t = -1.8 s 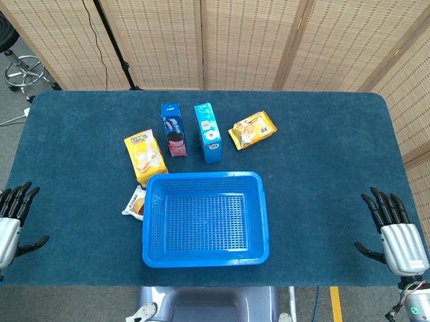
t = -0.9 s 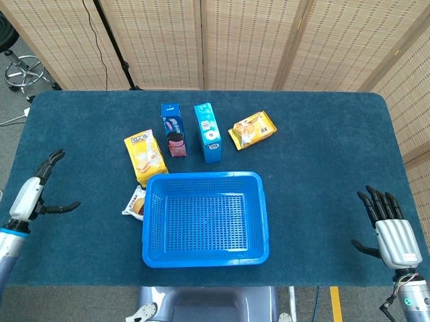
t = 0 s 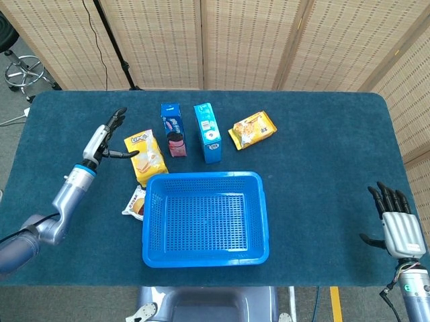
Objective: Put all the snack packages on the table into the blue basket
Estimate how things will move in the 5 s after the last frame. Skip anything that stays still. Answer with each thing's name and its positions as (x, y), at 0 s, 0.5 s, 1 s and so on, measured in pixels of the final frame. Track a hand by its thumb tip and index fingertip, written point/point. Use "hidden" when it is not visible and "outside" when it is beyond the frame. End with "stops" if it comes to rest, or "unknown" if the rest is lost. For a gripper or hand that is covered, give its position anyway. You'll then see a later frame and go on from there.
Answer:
blue and pink Oreo box: (174, 130) (174, 130) (176, 130) (172, 125) (161, 137) (172, 187) (209, 216) (226, 214) (234, 201) (239, 197) (239, 197)
left robot hand: (139, 152)/(125, 117) (169, 141)/(151, 110) (180, 132)/(165, 114) (174, 122)/(162, 112) (161, 138)/(149, 119) (171, 195)/(175, 169) (209, 218)/(214, 195) (222, 206)/(229, 175) (199, 182)/(212, 136) (162, 153)/(187, 111) (177, 148)/(210, 114)
right robot hand: (359, 234)/(368, 187) (363, 232)/(372, 184) (365, 231)/(375, 184) (362, 232)/(372, 185) (359, 233)/(368, 185) (358, 233)/(367, 185) (360, 232)/(369, 185) (360, 233)/(368, 186) (359, 233)/(367, 185) (359, 231)/(368, 184) (363, 228)/(376, 181)

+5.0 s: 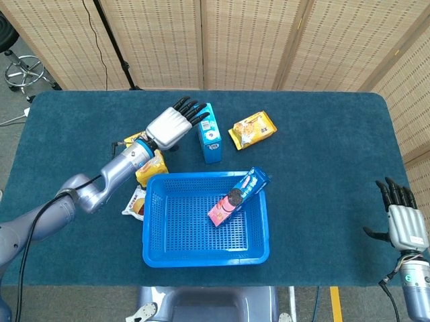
blue and pink Oreo box: (239, 197) (239, 197) (239, 197) (239, 197) (239, 197) (239, 197) (239, 197) (237, 201) (235, 205) stops
light blue cookie box: (208, 133) (208, 133) (214, 125) (214, 127) (201, 160) (186, 202) (191, 208) (199, 211) (198, 217) stops
left robot hand: (177, 148)/(210, 114) (204, 143)/(230, 117) (204, 135)/(226, 110) (196, 137)/(218, 113) (177, 171)/(204, 149) (170, 211)/(197, 196) (178, 216)/(209, 202) (190, 201)/(225, 176) (161, 179)/(193, 146) (131, 171)/(159, 142) (140, 177)/(167, 153)
right robot hand: (363, 228)/(376, 181) (374, 223)/(392, 177) (371, 224)/(387, 178) (367, 226)/(381, 179) (363, 228)/(375, 180) (362, 228)/(375, 180) (363, 228)/(376, 181) (364, 229)/(376, 182) (362, 230)/(375, 182) (357, 231)/(368, 184) (358, 230)/(370, 183)

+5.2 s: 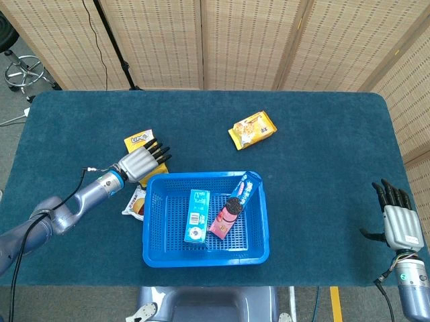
light blue cookie box: (198, 217) (198, 217) (198, 217) (198, 219) (198, 219) (208, 221) stops
yellow Lipo bag: (146, 158) (146, 156) (150, 165) (159, 203) (163, 214) (178, 220) stops
small white pastry packet: (139, 205) (139, 205) (139, 205) hidden (139, 205) (139, 205) (139, 205) (139, 205) (139, 205) (138, 204) (127, 183)
left robot hand: (144, 181)/(171, 156) (141, 177)/(167, 155) (140, 188)/(169, 169) (142, 225)/(173, 217) (148, 234)/(179, 227) (160, 229)/(198, 210) (115, 221)/(146, 185) (117, 221)/(141, 182) (131, 220)/(150, 183) (133, 216)/(146, 188) (122, 197)/(137, 168)
right robot hand: (360, 229)/(372, 183) (358, 231)/(370, 184) (356, 232)/(368, 184) (355, 232)/(367, 184) (357, 231)/(370, 184) (358, 231)/(372, 184) (352, 234)/(363, 186) (352, 235)/(362, 187) (353, 234)/(364, 187) (352, 234)/(363, 187) (349, 235)/(359, 188)

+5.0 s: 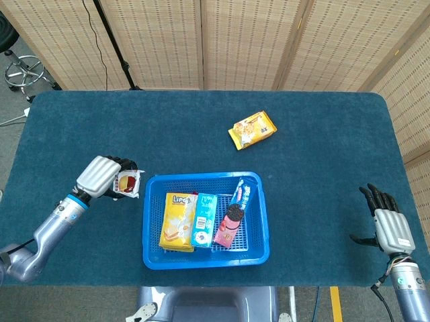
small white pastry packet: (127, 183) (158, 192) (175, 198) stops
left robot hand: (122, 197)/(137, 168) (148, 205)/(170, 176) (153, 210)/(176, 167) (120, 201)/(131, 153) (77, 204)/(73, 154) (74, 210)/(65, 160) (72, 208)/(63, 159) (72, 208)/(63, 159) (76, 209)/(68, 160) stops
right robot hand: (349, 235)/(359, 188) (351, 235)/(361, 187) (354, 223)/(362, 175) (340, 192)/(339, 145) (301, 160)/(289, 116) (273, 155)/(258, 114) (263, 156)/(249, 117) (256, 156)/(246, 128) (257, 152)/(247, 131) (257, 155)/(244, 122) (249, 154)/(240, 133)

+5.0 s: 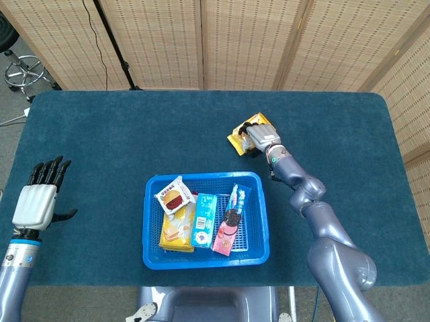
orange-yellow cracker packet: (251, 134) (251, 141) (251, 142) (251, 143) (254, 144) (252, 134) (251, 142) (253, 185) (249, 212) (237, 224) (234, 228)
left robot hand: (77, 210)/(71, 161) (78, 211)/(73, 162) (79, 211)/(74, 162) (78, 211)/(73, 162) (78, 211)/(72, 162) (80, 213)/(76, 164) (81, 217)/(77, 167) (78, 222)/(74, 170) (72, 226)/(66, 173) (63, 230)/(55, 176) (57, 233)/(48, 179)
right robot hand: (249, 154)/(240, 133) (250, 145)/(236, 127) (264, 158)/(238, 125) (257, 163)/(231, 134) (256, 162)/(238, 139) (254, 153)/(238, 129) (257, 166)/(236, 142) (265, 210)/(237, 190) (261, 236)/(228, 215) (261, 233)/(227, 201) (276, 222)/(249, 178)

